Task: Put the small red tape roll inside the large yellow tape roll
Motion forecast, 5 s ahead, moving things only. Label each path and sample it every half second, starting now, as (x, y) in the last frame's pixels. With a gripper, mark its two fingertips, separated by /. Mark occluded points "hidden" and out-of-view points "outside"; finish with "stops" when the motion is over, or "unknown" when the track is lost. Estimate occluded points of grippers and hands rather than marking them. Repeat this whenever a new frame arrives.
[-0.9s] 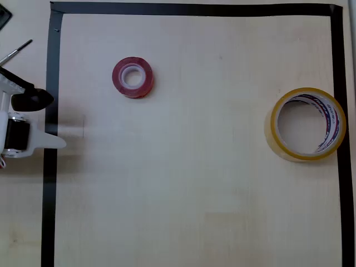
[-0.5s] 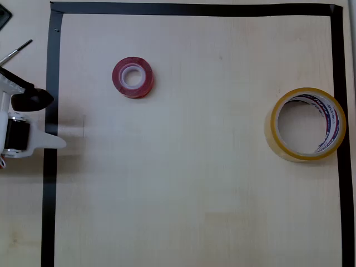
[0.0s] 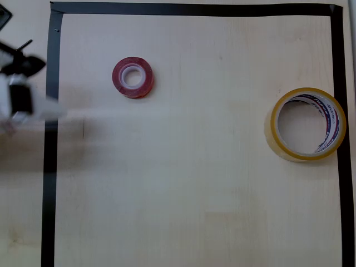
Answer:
small red tape roll: (133, 77) (133, 77) (133, 77) (133, 77) (130, 75) (127, 77) (125, 89) (161, 103) (232, 102) (259, 108) (282, 111)
gripper: (65, 113)/(65, 113) (91, 81)/(91, 81) (107, 87)/(120, 81) (110, 87)/(125, 79) (112, 86)/(124, 80) (113, 87)/(118, 84) (113, 92)/(118, 89) (155, 107)/(160, 105) (232, 104)/(237, 102) (255, 111)/(260, 110) (276, 114)/(281, 114)

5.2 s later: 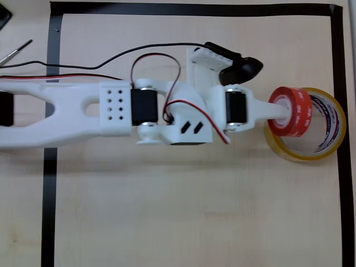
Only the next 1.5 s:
small red tape roll: (290, 112) (300, 118) (297, 121) (297, 123)
gripper: (284, 115)/(289, 114) (288, 118)/(303, 118) (231, 113)/(254, 114) (138, 120)/(144, 121)

